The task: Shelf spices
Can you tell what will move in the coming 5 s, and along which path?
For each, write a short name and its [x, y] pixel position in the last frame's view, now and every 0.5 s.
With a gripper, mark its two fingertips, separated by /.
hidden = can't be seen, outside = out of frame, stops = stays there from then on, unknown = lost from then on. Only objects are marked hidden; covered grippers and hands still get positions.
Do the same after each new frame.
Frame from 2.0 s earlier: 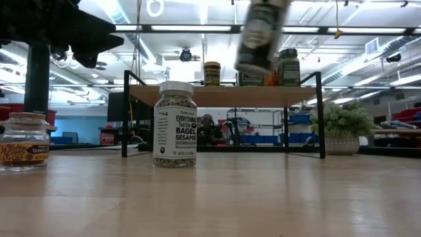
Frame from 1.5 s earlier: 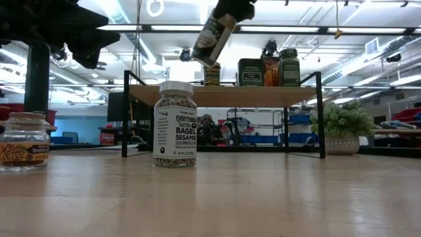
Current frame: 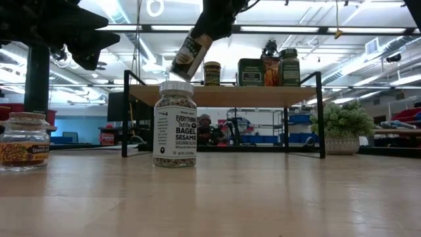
tall spice bottle with beige cap: [191, 54] [199, 62] [207, 64] [211, 64] [212, 65] [212, 65] [212, 65] [209, 66] [201, 68] [196, 70] [195, 70]
robot's left gripper: [118, 37]/[107, 23] [118, 37]/[107, 23] [117, 39]/[106, 26] [117, 40]/[106, 26] [117, 40]/[106, 27] [114, 37]/[100, 23] [115, 38]/[103, 24] [116, 38]/[103, 24] [116, 36]/[103, 22] [116, 36]/[103, 22] [120, 17]/outside
robot's right gripper: [192, 35]/[197, 44] [196, 39]/[201, 48] [200, 43]/[206, 52] [199, 40]/[205, 48] [215, 17]/[219, 23] [263, 10]/[263, 10] [259, 55]/[259, 55] [222, 65]/[222, 65] [215, 65]/[215, 65] [203, 52]/[203, 52] [214, 20]/[214, 20]

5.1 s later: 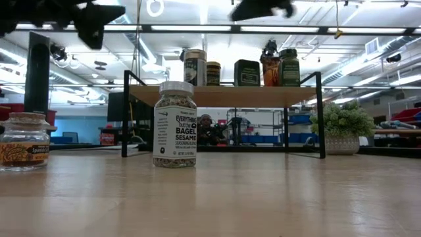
tall spice bottle with beige cap: [195, 70] [195, 70] [195, 70] [194, 70] [190, 71] [182, 71] [175, 73] [169, 73] stops
robot's left gripper: [124, 10]/outside outside [211, 23]/[211, 20] [211, 51]/[211, 48] [205, 56]/[205, 54] [196, 58]/[197, 57] [189, 61]/[191, 60] [183, 63]/[185, 62] [177, 49]/[179, 48] [150, 7]/[151, 1] [124, 8]/outside
robot's right gripper: [231, 18]/[231, 18] [287, 9]/[287, 9] [282, 30]/[282, 30] [282, 33]/[282, 33] [282, 34]/[282, 34] [282, 34]/[282, 34] [282, 34]/[282, 34] [282, 34]/[282, 34] [282, 34]/[282, 34] [279, 25]/[279, 25] [242, 2]/[242, 2]

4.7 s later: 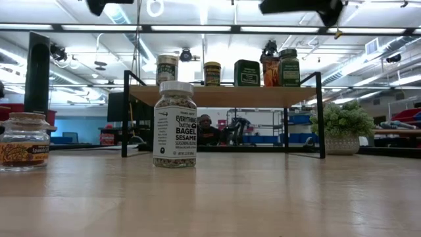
robot's left gripper: [135, 2]/outside [118, 13]/[116, 5] [118, 27]/[116, 19] [115, 31]/[112, 23] [114, 36]/[111, 29] stops
robot's right gripper: [261, 10]/[261, 10] outside [194, 24]/[194, 24] [158, 45]/[157, 46] [166, 59]/[158, 54] [186, 75]/[169, 69] [181, 92]/[166, 91] [175, 88]/[168, 88] [171, 83]/[168, 84] [175, 77]/[170, 79] [180, 72]/[170, 73]

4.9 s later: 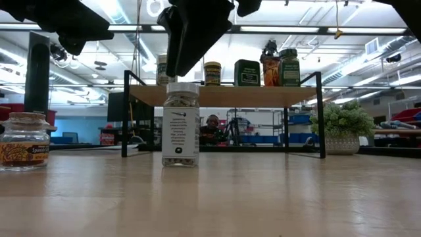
bagel sesame seasoning jar: [181, 125] [181, 125] [181, 125] [183, 125] [185, 125] [182, 104] [181, 79] [185, 67] [189, 66] [194, 68] [196, 68]
robot's right gripper: [180, 73]/[171, 74] [184, 82]/[169, 79] [179, 84]/[167, 87] [180, 83]/[171, 90] [188, 102]/[180, 106] [181, 91]/[177, 97] [179, 59]/[186, 69] [178, 36]/[187, 47] [187, 50]/[199, 59] [187, 51]/[199, 60] [187, 45]/[199, 55]

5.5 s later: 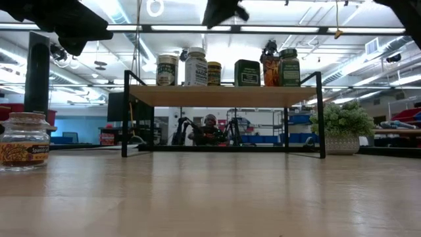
bagel sesame seasoning jar: [196, 68] [196, 68] [196, 68] [196, 68] [195, 68] [194, 69] [192, 69] [191, 69] [187, 70] stops
robot's right gripper: [203, 25]/[207, 29] [221, 25]/[222, 25] [216, 37]/[216, 37] [197, 63]/[197, 64] [198, 73]/[198, 73] [189, 72]/[189, 72] [202, 61]/[202, 61] [205, 67]/[205, 67] [197, 65]/[197, 65] [196, 66]/[196, 66] [204, 56]/[204, 56]

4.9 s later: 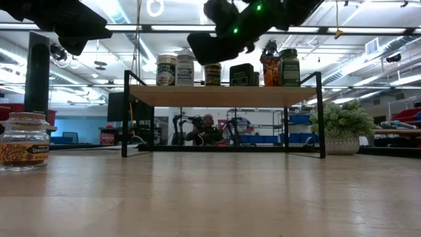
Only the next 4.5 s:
dark green spice tin: [242, 77] [242, 77] [242, 77] [242, 77] [242, 77] [244, 76] [249, 73] [251, 72] stops
robot's right gripper: [201, 62]/[201, 62] [223, 12]/[223, 12] [246, 53]/[246, 53] [228, 50]/[228, 50] [231, 63]/[231, 63] [235, 69]/[235, 69] [237, 64]/[237, 64] [241, 53]/[241, 53] [260, 31]/[260, 31] [299, 11]/[299, 11]

